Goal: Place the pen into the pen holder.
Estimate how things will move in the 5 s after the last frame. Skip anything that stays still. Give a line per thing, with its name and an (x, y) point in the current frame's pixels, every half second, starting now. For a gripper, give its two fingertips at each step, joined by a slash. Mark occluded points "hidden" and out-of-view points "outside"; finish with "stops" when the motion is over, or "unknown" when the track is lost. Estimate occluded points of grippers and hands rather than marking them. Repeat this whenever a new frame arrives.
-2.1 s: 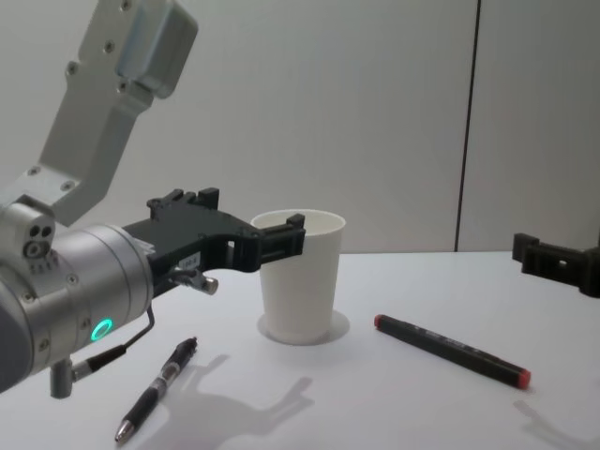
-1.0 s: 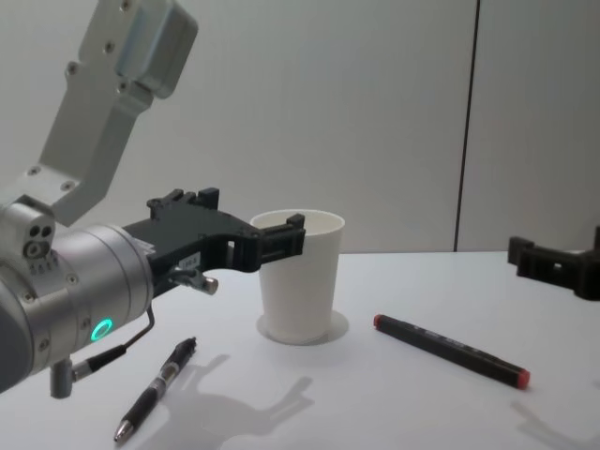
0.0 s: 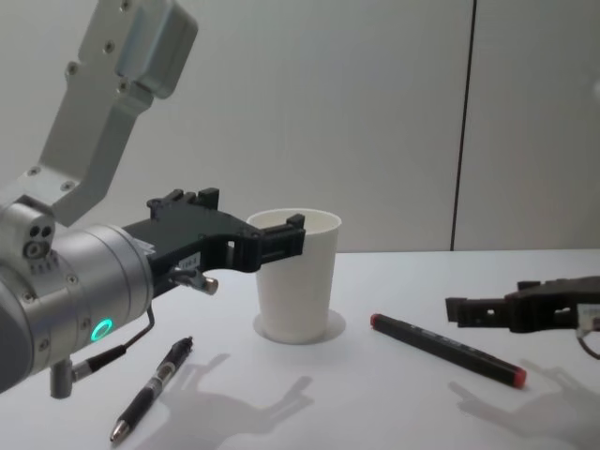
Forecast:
black marker with red ends: (451, 351) (451, 351) (451, 351) (451, 351) (451, 351) (445, 350) (439, 348) (438, 326) (445, 273) (453, 219) (438, 158)
right gripper: (452, 309)/(523, 292) (432, 317)/(495, 301) (427, 327)/(478, 313) (422, 336)/(461, 325) (416, 346)/(443, 337) (413, 343)/(435, 335) (410, 340)/(427, 333) (411, 317)/(425, 310) (419, 262)/(434, 254) (427, 207)/(443, 199) (414, 144)/(433, 134)

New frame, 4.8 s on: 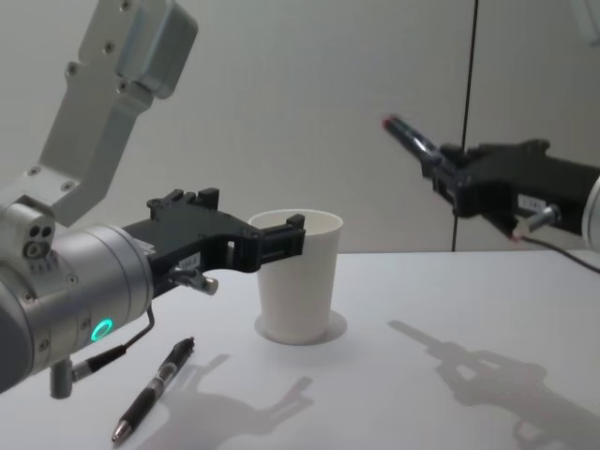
black marker with red ends: (453, 179) (416, 127) (358, 133) (330, 135) (301, 136) (281, 199) (275, 247) (275, 253) stops
right gripper: (427, 165)/(445, 155) (394, 113)/(413, 102) (338, 123)/(357, 112) (311, 124)/(329, 114) (284, 126)/(302, 117) (262, 134)/(289, 122) (245, 142)/(295, 118) (243, 138)/(304, 110) (277, 125)/(344, 100) (372, 127)/(448, 110) (469, 171)/(554, 161)

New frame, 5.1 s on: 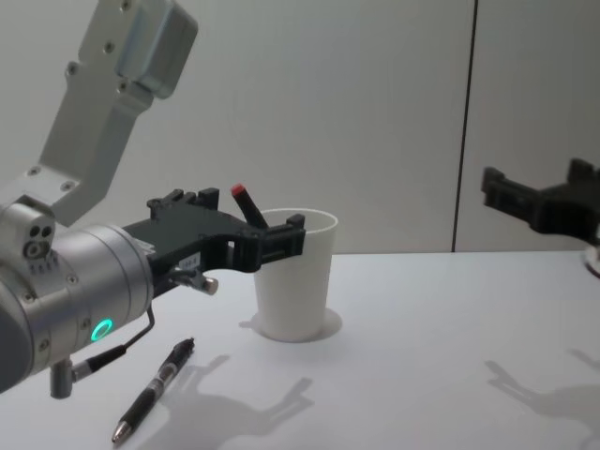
left gripper: (210, 196)/(297, 222) (206, 198)/(293, 224) (183, 219)/(269, 243) (139, 264)/(225, 284) (111, 309)/(197, 326) (101, 344)/(189, 363) (108, 363)/(194, 382) (130, 372)/(185, 386) (145, 378)/(179, 387) (155, 381)/(176, 387) (158, 381)/(174, 387)
right gripper: (488, 180)/(576, 172) (518, 200)/(598, 193) (528, 208)/(598, 201) (531, 210)/(598, 203) stops

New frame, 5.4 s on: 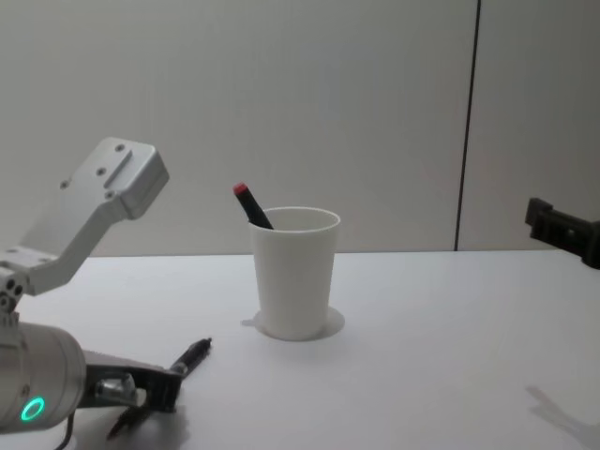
black ballpoint pen: (160, 387) (147, 324) (131, 250) (141, 190) (169, 143) (203, 112) (243, 108) (281, 123) (292, 138) (295, 142) (297, 143)
left gripper: (160, 381)/(173, 387) (146, 316)/(160, 323) (127, 242)/(143, 248) (133, 181)/(152, 189) (159, 135)/(178, 143) (191, 103)/(209, 114) (232, 97)/(250, 111) (273, 111)/(289, 127) (286, 122)/(301, 141) (290, 127)/(304, 145) (292, 128)/(305, 147)
right gripper: (532, 211)/(598, 204) (532, 211)/(598, 204) (532, 211)/(598, 204) (532, 211)/(598, 204) (532, 211)/(598, 204) (532, 211)/(598, 204) (531, 211)/(598, 205) (522, 213)/(598, 206) (487, 208)/(568, 201) (451, 191)/(522, 185) (422, 161)/(481, 159)

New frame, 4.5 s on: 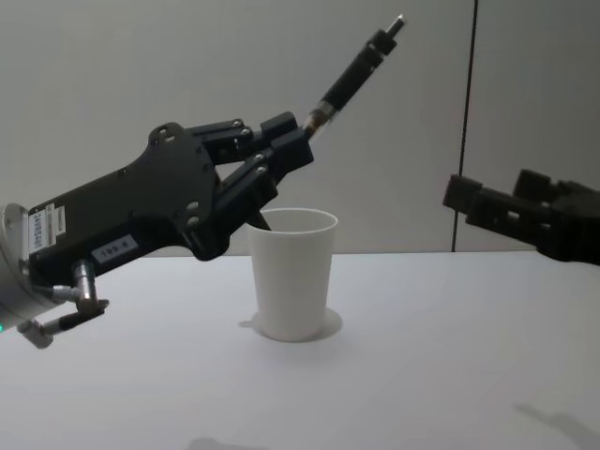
black ballpoint pen: (295, 142) (297, 143) (297, 143) (297, 143) (297, 143) (297, 143) (297, 143) (297, 143) (297, 143) (304, 144) (359, 192)
right gripper: (451, 191)/(522, 185) (422, 161)/(481, 159) (419, 155)/(472, 155) (412, 147)/(464, 148) (390, 151)/(441, 148) (367, 129)/(417, 126) (352, 93)/(402, 94) (337, 69)/(383, 76) (320, 71)/(361, 82) (317, 84)/(336, 87) (318, 92)/(331, 93)

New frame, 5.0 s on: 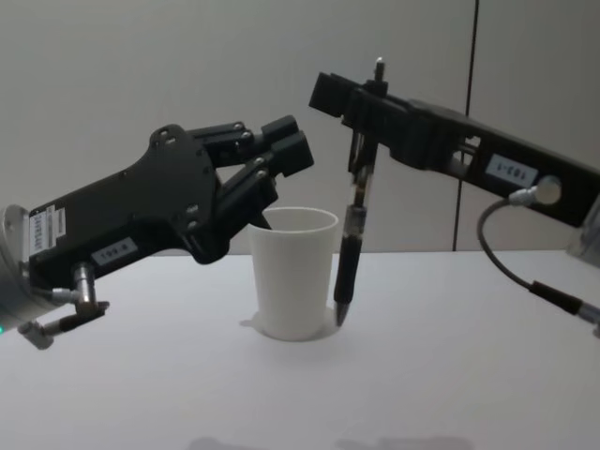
black ballpoint pen: (359, 192) (360, 188) (362, 184) (369, 176) (384, 165) (400, 153) (399, 130) (371, 108) (338, 98) (310, 102) (298, 136)
left gripper: (292, 129)/(304, 147) (291, 123)/(311, 154) (290, 117)/(319, 161) (288, 112)/(324, 167) (285, 109)/(326, 173) (282, 106)/(328, 178) stops
right gripper: (318, 92)/(331, 93) (320, 87)/(333, 88) (321, 83)/(335, 83) (329, 78)/(342, 78) (344, 74)/(359, 72) (359, 69)/(376, 65) (361, 52)/(378, 47) (334, 35)/(351, 29) (298, 27)/(316, 20) (269, 27)/(287, 19) (258, 41)/(278, 32)

